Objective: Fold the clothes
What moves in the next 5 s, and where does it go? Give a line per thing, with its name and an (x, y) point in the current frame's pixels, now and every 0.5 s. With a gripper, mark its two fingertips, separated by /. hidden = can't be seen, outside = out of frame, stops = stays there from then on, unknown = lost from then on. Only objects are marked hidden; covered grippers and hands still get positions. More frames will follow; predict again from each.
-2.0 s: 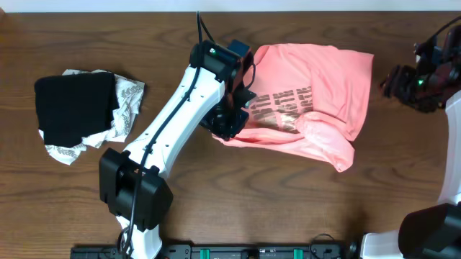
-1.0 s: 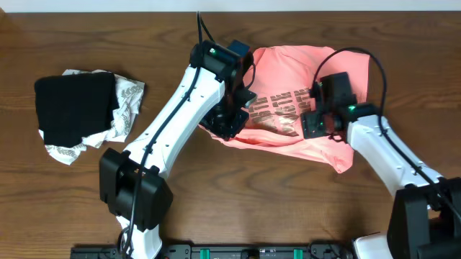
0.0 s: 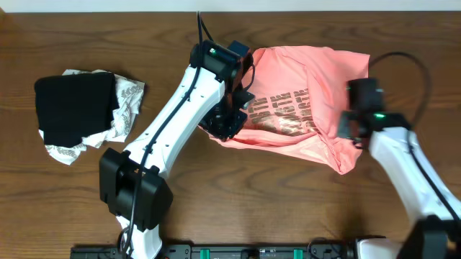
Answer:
pink printed T-shirt: (291, 106) (291, 108) (286, 113) (285, 114) (285, 114) (285, 114) (285, 116) (279, 124) (271, 134) stops
robot's left gripper: (225, 138)/(225, 139) (220, 141)/(221, 142) (217, 138)/(224, 143) (252, 110)/(263, 118) (309, 145)/(319, 157) (307, 132)/(315, 146) (295, 161)/(295, 161) (275, 181)/(276, 182) (264, 189)/(265, 190) (260, 182)/(266, 187) (244, 110)/(244, 110)
robot's right gripper: (354, 128)/(355, 128) (397, 149)/(398, 150) (371, 118)/(383, 125) (356, 108)/(374, 116) (382, 106)/(401, 124) (386, 108)/(404, 126) (386, 108)/(403, 126) (386, 107)/(403, 125) (385, 105)/(402, 122) (381, 101)/(398, 115) (366, 99)/(371, 103)

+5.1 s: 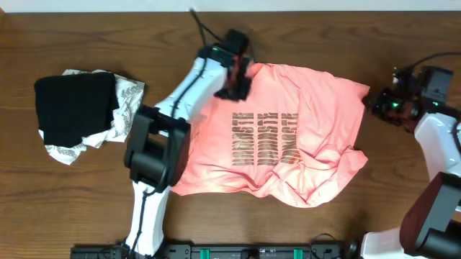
pink printed T-shirt: (268, 136) (268, 136) (268, 136) (268, 136) (268, 136) (262, 136) (247, 135) (248, 135) (252, 135) stops
robot's left gripper: (241, 94)/(241, 94) (242, 81)/(243, 81) (249, 101)/(250, 101) (249, 107)/(249, 107) (245, 107)/(246, 107) (217, 107)/(218, 108) (194, 113)/(195, 113) (209, 115)/(210, 115) (209, 119)/(211, 120) (208, 121)/(210, 122) (238, 86)/(239, 86)
robot's right gripper: (363, 98)/(367, 100) (345, 97)/(345, 97) (350, 97)/(350, 97) (378, 88)/(378, 88) (373, 92)/(373, 92) (358, 93)/(358, 93) (341, 90)/(343, 92) (308, 87)/(308, 87) (324, 77)/(325, 77) (336, 67)/(341, 69) (341, 55)/(353, 59)

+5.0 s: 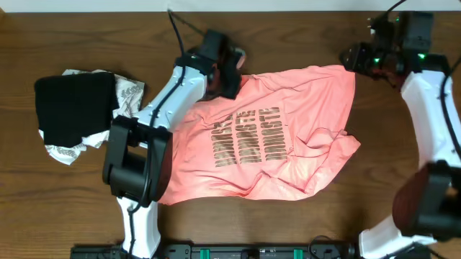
pink printed T-shirt: (254, 135) (254, 135) (246, 122) (235, 104) (235, 104) (235, 104) (237, 104) (243, 104) (249, 104) (253, 105) (253, 106)
robot's left gripper: (238, 86)/(239, 86) (258, 98)/(259, 98) (251, 70)/(251, 70) (215, 51)/(216, 51) (224, 85)/(233, 87) (247, 114)/(257, 117) (238, 121)/(248, 125) (236, 123)/(247, 126) (236, 123)/(247, 126) (234, 126)/(244, 129) (233, 126)/(243, 130)
robot's right gripper: (341, 55)/(353, 59) (341, 67)/(351, 71) (340, 83)/(348, 86) (325, 96)/(342, 98) (324, 78)/(341, 80) (320, 91)/(331, 93) (332, 100)/(332, 100) (375, 111)/(375, 111) (380, 140)/(380, 140) (375, 115)/(382, 117) (315, 73)/(329, 75)

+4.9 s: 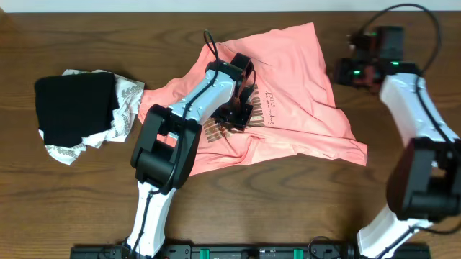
robot's left gripper: (233, 126)/(244, 130) (222, 137)/(233, 141) (220, 137)/(233, 142) (220, 137)/(233, 142) (220, 137)/(233, 142) (220, 126)/(234, 132) (239, 135)/(240, 135) (244, 150)/(245, 150) (245, 199)/(245, 199) (250, 162)/(251, 163) (247, 139)/(248, 140)
robot's right gripper: (324, 70)/(338, 71) (313, 88)/(325, 89) (316, 93)/(318, 93) (334, 95)/(334, 95) (334, 92)/(347, 94) (338, 79)/(351, 82) (343, 84)/(347, 86) (354, 82)/(357, 83) (359, 78)/(361, 79) (369, 81)/(369, 81) (372, 84)/(372, 84)

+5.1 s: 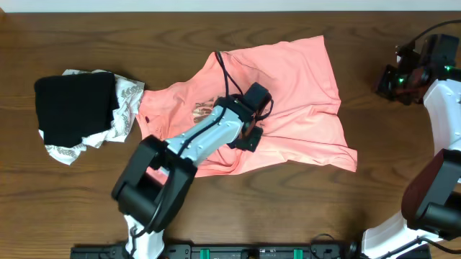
pink printed T-shirt: (254, 112) (254, 113) (254, 114) (254, 114) (254, 114) (256, 118) (257, 119) (257, 118) (256, 118) (256, 118) (266, 119)
robot's left gripper: (246, 142)/(246, 143) (246, 177)/(246, 178) (243, 185)/(244, 186) (237, 96)/(238, 97) (229, 99)/(230, 99) (230, 102)/(230, 102) (220, 98)/(221, 99) (217, 100)/(227, 103) (226, 115)/(235, 118) (219, 100)/(233, 104) (218, 102)/(232, 107)
robot's right gripper: (372, 84)/(372, 84) (372, 84)/(372, 84) (371, 84)/(371, 84) (336, 90)/(336, 90) (305, 134)/(305, 134) (317, 156)/(317, 156) (347, 164)/(347, 164) (340, 93)/(340, 93) (318, 60)/(318, 60) (314, 75)/(314, 75) (333, 84)/(333, 84)

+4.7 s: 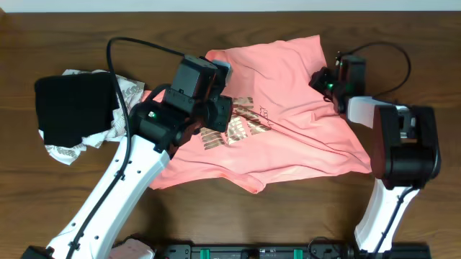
pink printed T-shirt: (256, 118) (273, 120) (290, 122) stops
robot's left gripper: (219, 101)/(232, 106) (218, 103)/(231, 108) (218, 103)/(235, 109) (205, 86)/(225, 92) (196, 128)/(214, 133) (219, 145)/(239, 157) (240, 162)/(260, 173) (257, 182)/(276, 193) (258, 189)/(275, 201) (261, 189)/(275, 199) (250, 183)/(260, 201)
robot's right gripper: (316, 78)/(316, 78) (354, 86)/(354, 86) (355, 86)/(362, 89) (363, 69)/(377, 76) (351, 115)/(369, 125) (358, 132)/(383, 144) (355, 149)/(382, 166) (349, 160)/(374, 179) (362, 158)/(385, 182) stops

